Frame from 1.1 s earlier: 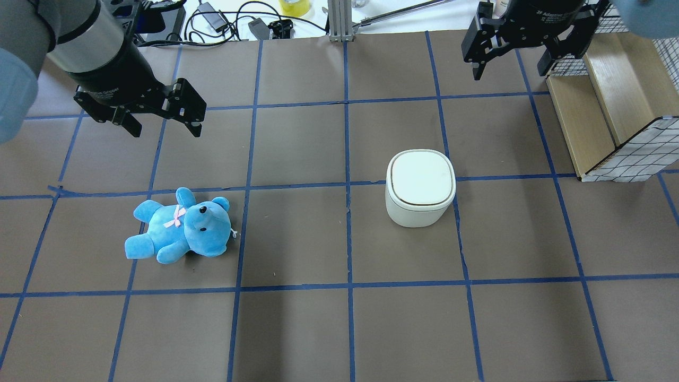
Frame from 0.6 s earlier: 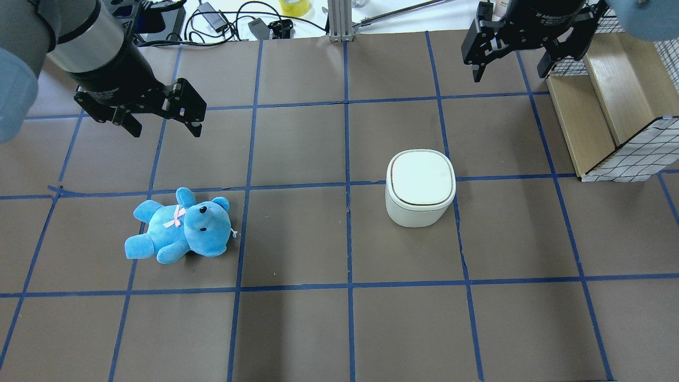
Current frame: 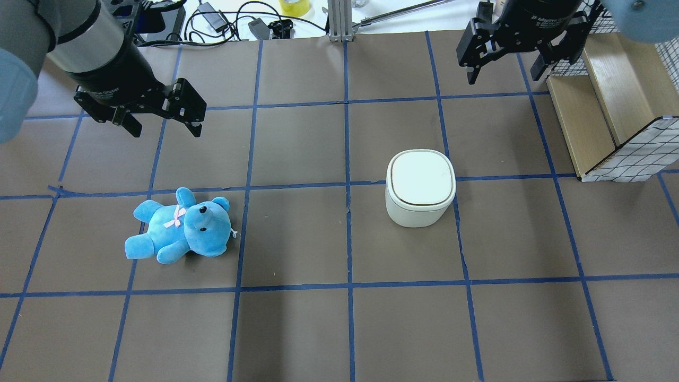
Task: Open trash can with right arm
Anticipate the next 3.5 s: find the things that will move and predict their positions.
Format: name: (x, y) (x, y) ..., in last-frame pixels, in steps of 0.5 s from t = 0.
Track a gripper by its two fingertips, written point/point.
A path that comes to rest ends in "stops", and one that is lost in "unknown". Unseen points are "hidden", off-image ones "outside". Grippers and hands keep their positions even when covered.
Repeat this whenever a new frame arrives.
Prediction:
right gripper: (471, 84)/(535, 80) (470, 101)/(518, 98) (469, 118)/(501, 116) (466, 136)/(483, 135) (452, 163)/(460, 163) (443, 165)/(457, 164) (441, 134)/(480, 131) (439, 108)/(500, 103)

